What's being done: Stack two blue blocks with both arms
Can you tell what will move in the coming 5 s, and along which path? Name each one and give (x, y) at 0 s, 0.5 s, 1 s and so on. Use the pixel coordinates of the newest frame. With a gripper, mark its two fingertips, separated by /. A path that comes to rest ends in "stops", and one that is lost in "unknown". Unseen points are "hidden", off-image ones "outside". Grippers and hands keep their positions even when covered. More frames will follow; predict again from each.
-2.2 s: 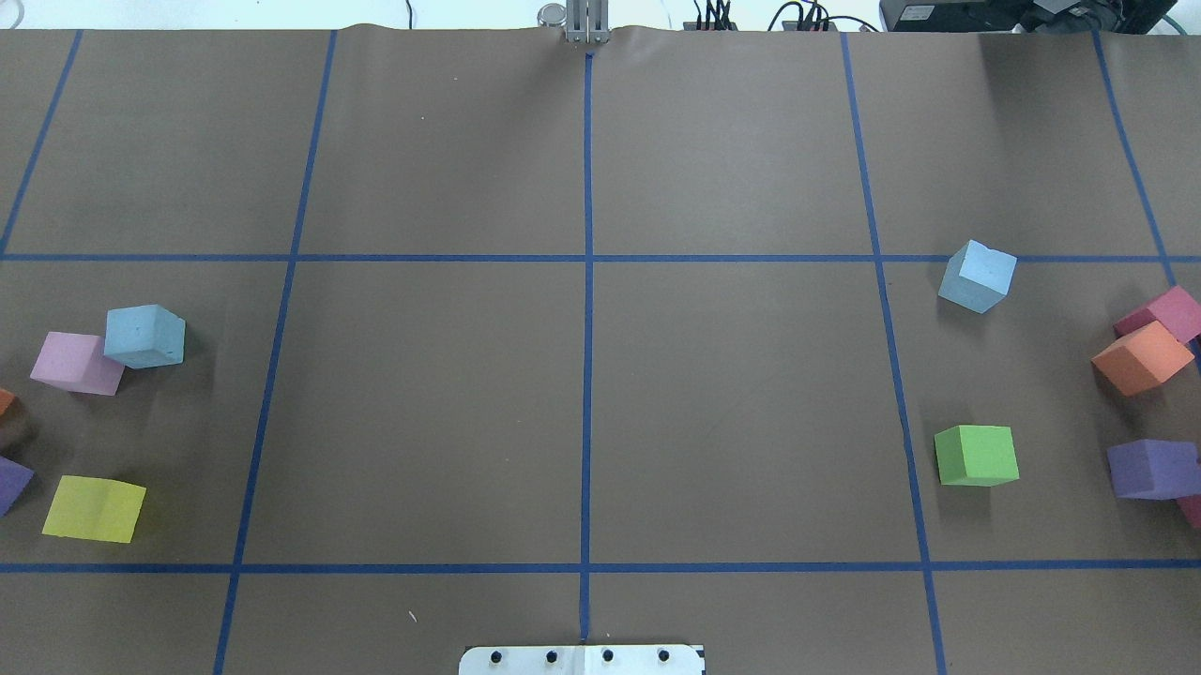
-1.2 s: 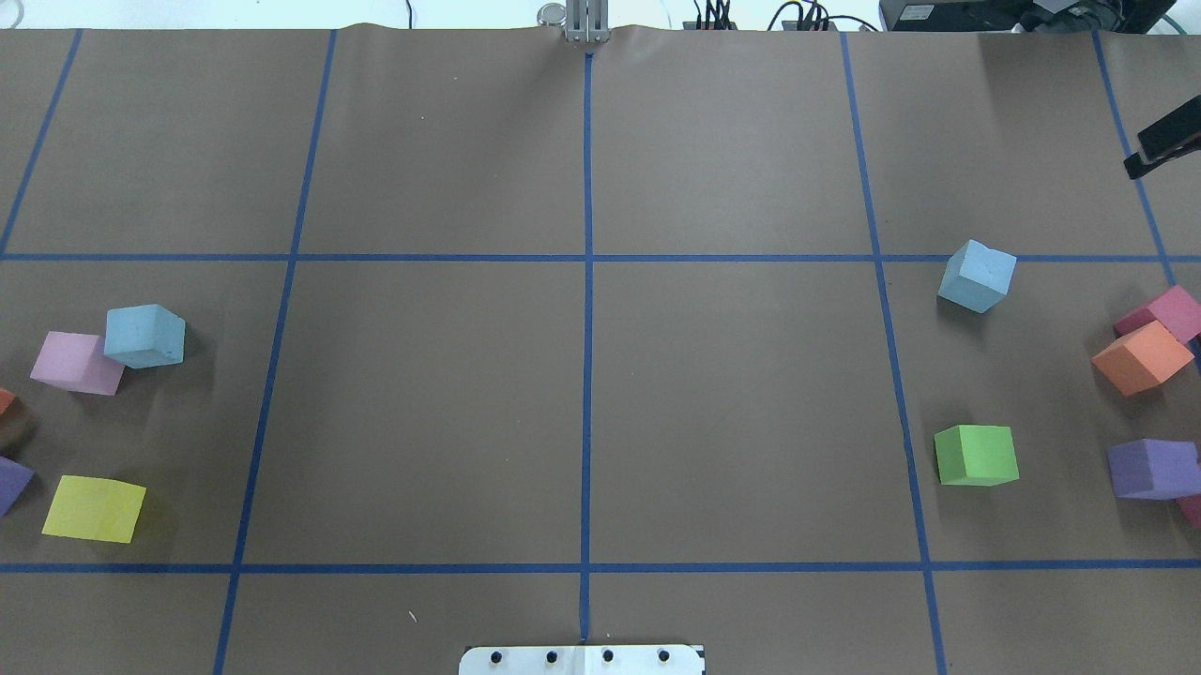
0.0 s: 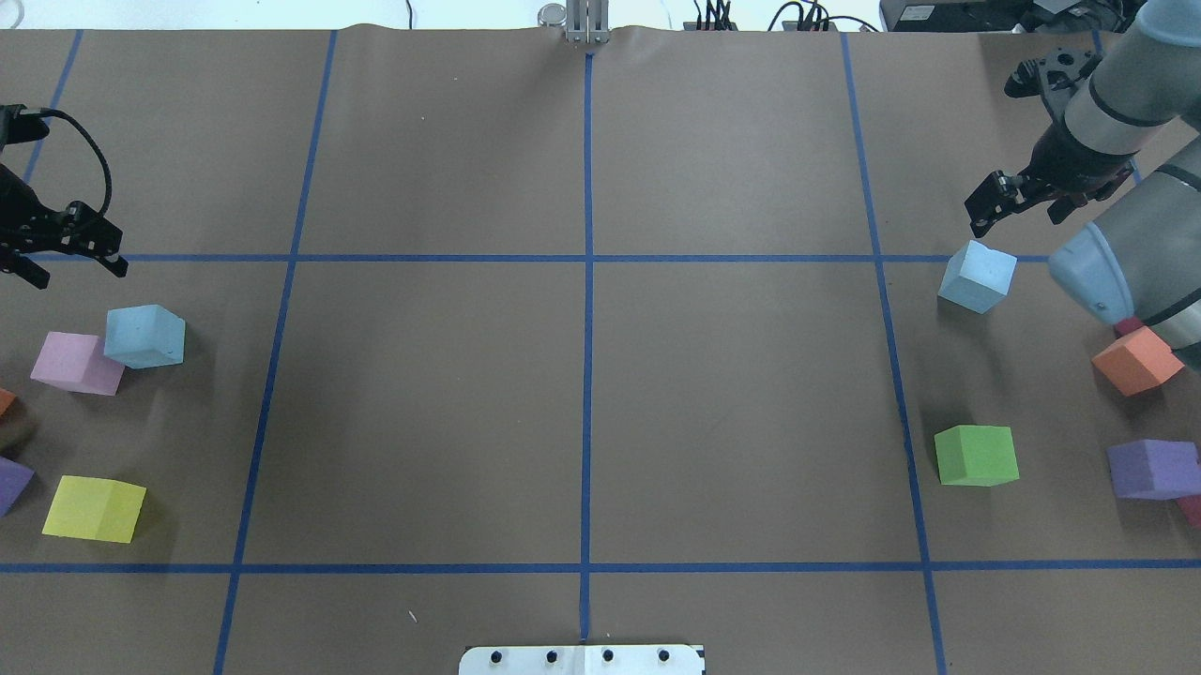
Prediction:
light blue block: (978, 276) (978, 276) (978, 276) (978, 276) (978, 276) (978, 276) (978, 276) (979, 277) (983, 281) (969, 275) (909, 265)
robot's left gripper: (47, 278)/(120, 268) (76, 308)/(148, 292) (100, 319)/(170, 305) (110, 322)/(180, 309) (111, 321)/(181, 309) (109, 316)/(179, 305) (101, 317)/(170, 310) (100, 315)/(169, 308) (98, 313)/(167, 306) (94, 310)/(164, 303) (79, 314)/(149, 310)
robot's right gripper: (978, 230)/(1050, 216) (976, 234)/(1048, 222) (978, 234)/(1050, 221) (977, 239)/(1049, 228) (949, 250)/(1018, 244) (941, 252)/(1008, 247) (945, 255)/(1012, 250) (962, 268)/(1031, 264) (957, 273)/(1020, 273) (943, 271)/(989, 270) (908, 246)/(953, 244)

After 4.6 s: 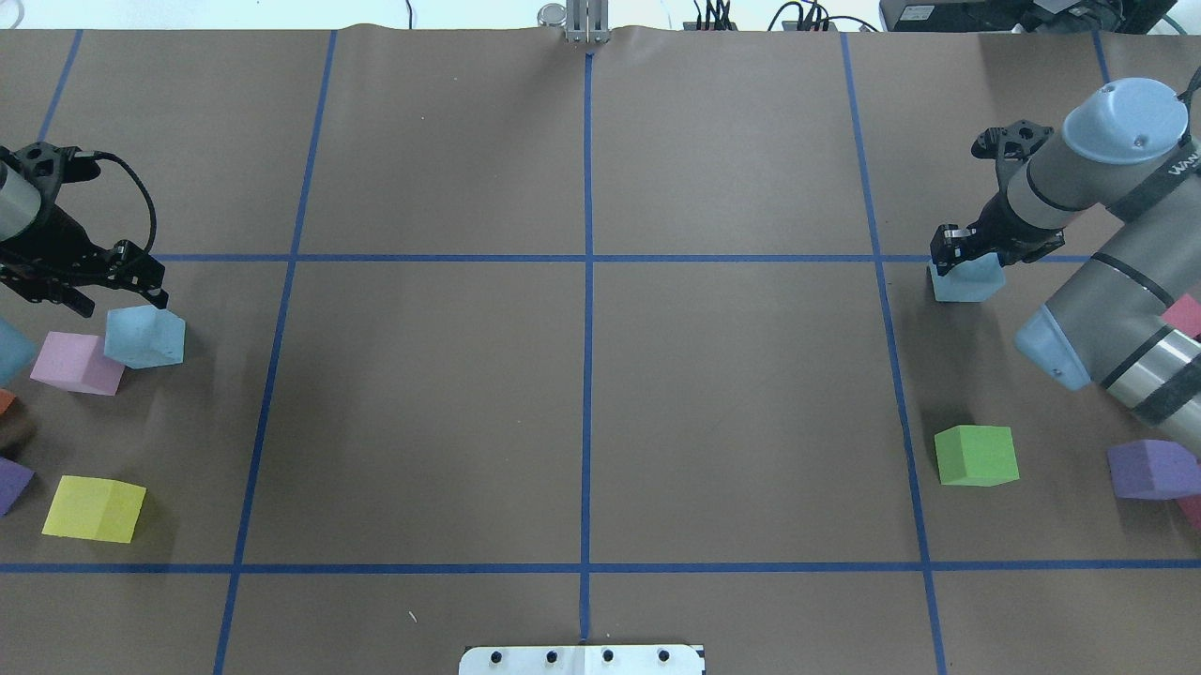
light blue block: (966, 274) (899, 263) (830, 256) (758, 276) (686, 297) (634, 315) (609, 321) (595, 322) (581, 322) stops
light blue block: (144, 336) (144, 336) (145, 336) (148, 336) (151, 336) (162, 330) (206, 308) (270, 278) (333, 248) (437, 259) (500, 277)
robot's left gripper: (93, 311)/(163, 303) (78, 315)/(148, 311) (89, 310)/(160, 303) (99, 313)/(169, 306) (115, 327)/(179, 320) (132, 331)/(182, 325) (164, 296)/(209, 290) (229, 243)/(277, 235) (310, 242)/(357, 233) (421, 253)/(469, 247) (521, 270)/(567, 269)
robot's right gripper: (942, 269)/(985, 269) (898, 240)/(943, 238) (806, 250)/(853, 247) (718, 280)/(764, 278) (655, 294)/(701, 294) (615, 307)/(660, 307) (588, 320)/(631, 319) (568, 321)/(611, 320) (551, 309)/(618, 307) (613, 227)/(683, 225) (671, 197)/(740, 192)

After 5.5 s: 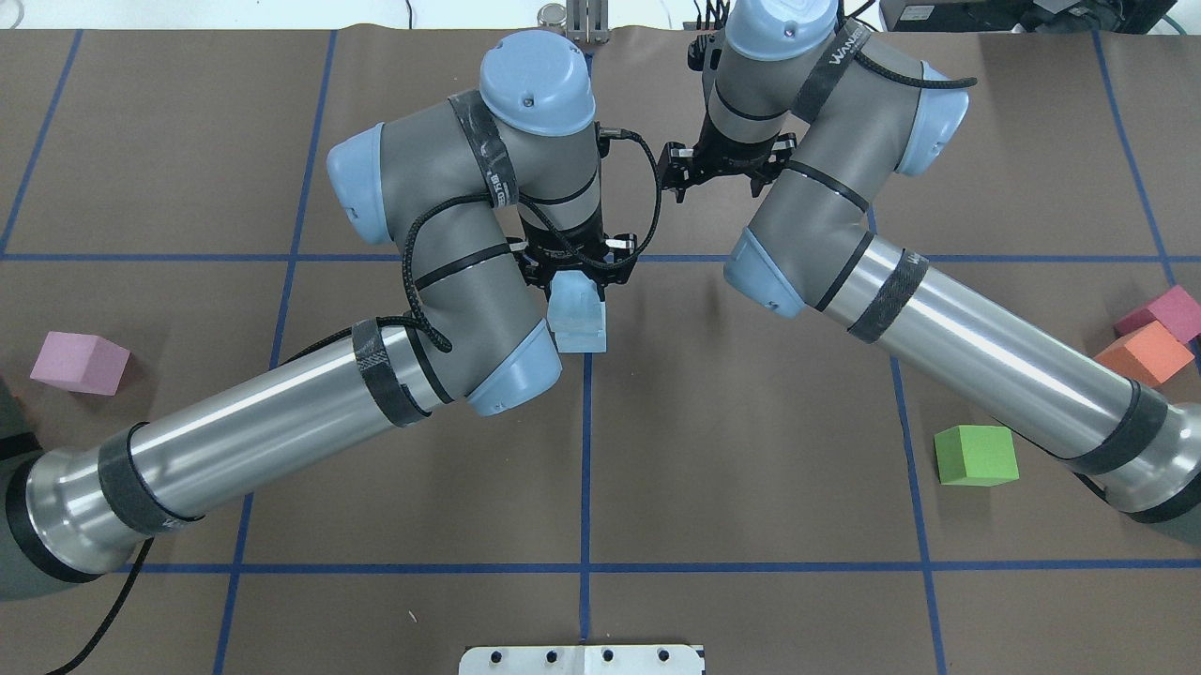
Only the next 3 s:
robot's left gripper: (552, 292)/(597, 291) (553, 294)/(598, 294) (542, 288)/(604, 288) (498, 254)/(576, 251) (220, 185)/(299, 193) outside outside
robot's right gripper: (681, 198)/(750, 192) (683, 202)/(752, 196) (688, 207)/(756, 201) (702, 200)/(770, 194) (894, 137)/(967, 143) (1157, 166)/outside outside

